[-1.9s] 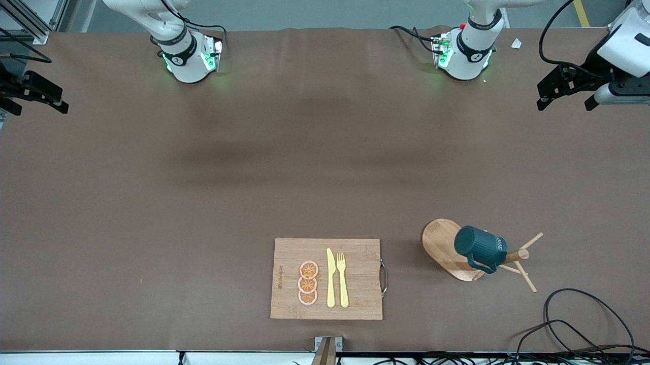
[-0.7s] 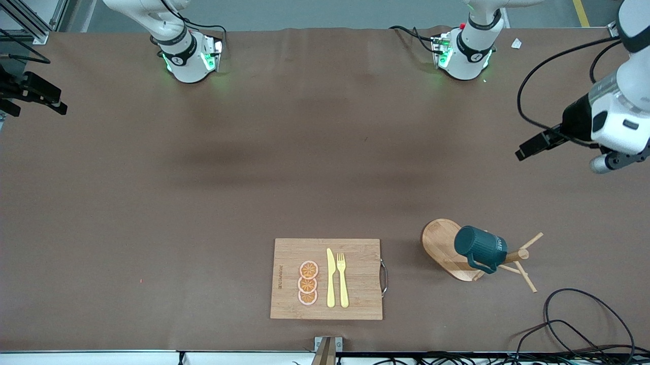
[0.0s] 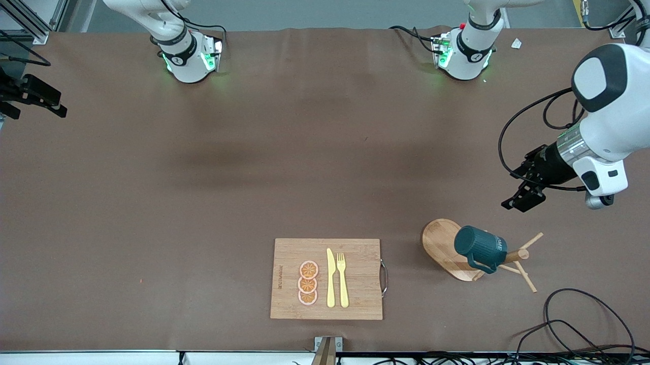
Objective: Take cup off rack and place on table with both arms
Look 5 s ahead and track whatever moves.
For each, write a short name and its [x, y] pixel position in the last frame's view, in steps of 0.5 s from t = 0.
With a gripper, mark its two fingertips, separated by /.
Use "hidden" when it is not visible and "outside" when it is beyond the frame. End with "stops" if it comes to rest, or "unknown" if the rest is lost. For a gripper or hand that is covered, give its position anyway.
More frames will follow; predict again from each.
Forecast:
dark teal cup: [480, 248] [480, 248] [480, 248] [480, 248] [480, 248] [479, 247] [471, 242] [442, 228] [388, 206] [347, 190] [327, 187]
robot's left gripper: [505, 205]/[513, 177] [496, 227]/[493, 197] [495, 240]/[489, 210] [492, 253]/[487, 222] [488, 259]/[483, 228] [480, 260]/[476, 230] [472, 257]/[469, 230] [444, 243]/[444, 215] [380, 216]/[390, 191] [324, 190]/[340, 172] [303, 182]/[323, 172]

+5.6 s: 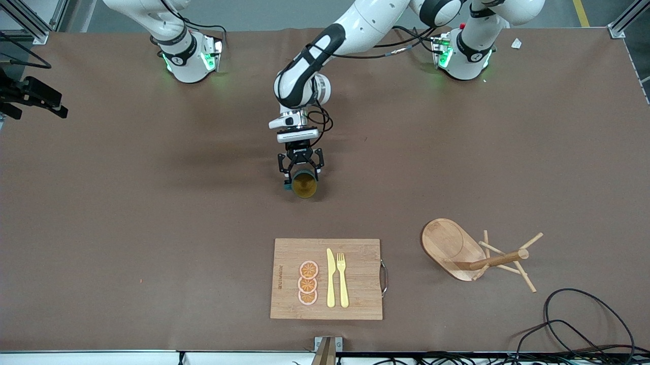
dark teal cup: [303, 182] [299, 174] [299, 174] [299, 174] [299, 174] [299, 174] [299, 174] [299, 174] [299, 174] [289, 180] [238, 195]
robot's left gripper: [293, 184]/[316, 180] [288, 172]/[313, 169] [280, 146]/[304, 141] [277, 127]/[301, 115] [328, 165]/[356, 148] [403, 205]/[437, 189] [493, 196]/[535, 187] [554, 173]/[599, 167] [549, 141]/[594, 136] [533, 123]/[575, 122] [531, 121]/[574, 124]
robot's right gripper: [22, 116]/[65, 114] [21, 111]/[64, 110] [27, 133]/[67, 134] [48, 158]/[83, 160] [127, 168]/[157, 176] [216, 161]/[244, 167] [259, 169]/[286, 169] [272, 167]/[298, 168] [277, 169]/[292, 171] [279, 175]/[280, 175] [228, 188]/[230, 189]

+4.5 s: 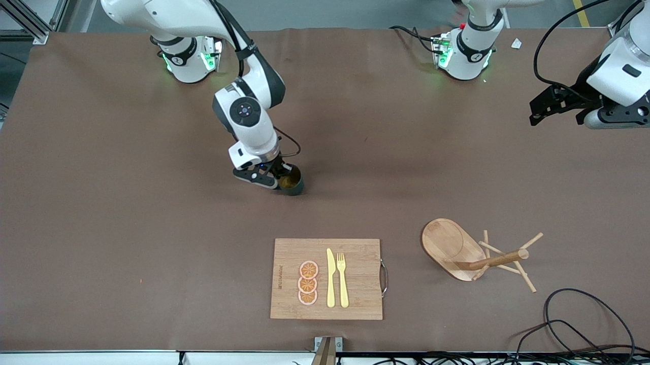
dark teal cup: [288, 180] [234, 196] [169, 198] [143, 191] stops
robot's left gripper: [533, 123]/[575, 122] [531, 121]/[574, 124] [532, 122]/[575, 124] [534, 122]/[577, 124] [534, 122]/[578, 124] [534, 122]/[578, 123] [535, 122]/[578, 123] [535, 122]/[579, 123] [536, 122]/[580, 124] [539, 122]/[583, 124] [545, 120]/[590, 121]
robot's right gripper: [277, 176]/[278, 176] [224, 189]/[225, 190] [152, 192]/[153, 192] [127, 185]/[128, 185] [124, 183]/[127, 185] [117, 176]/[136, 186] [91, 165]/[119, 172] [58, 149]/[93, 153] [29, 133]/[68, 138] [24, 131]/[64, 136] [32, 124]/[72, 128]

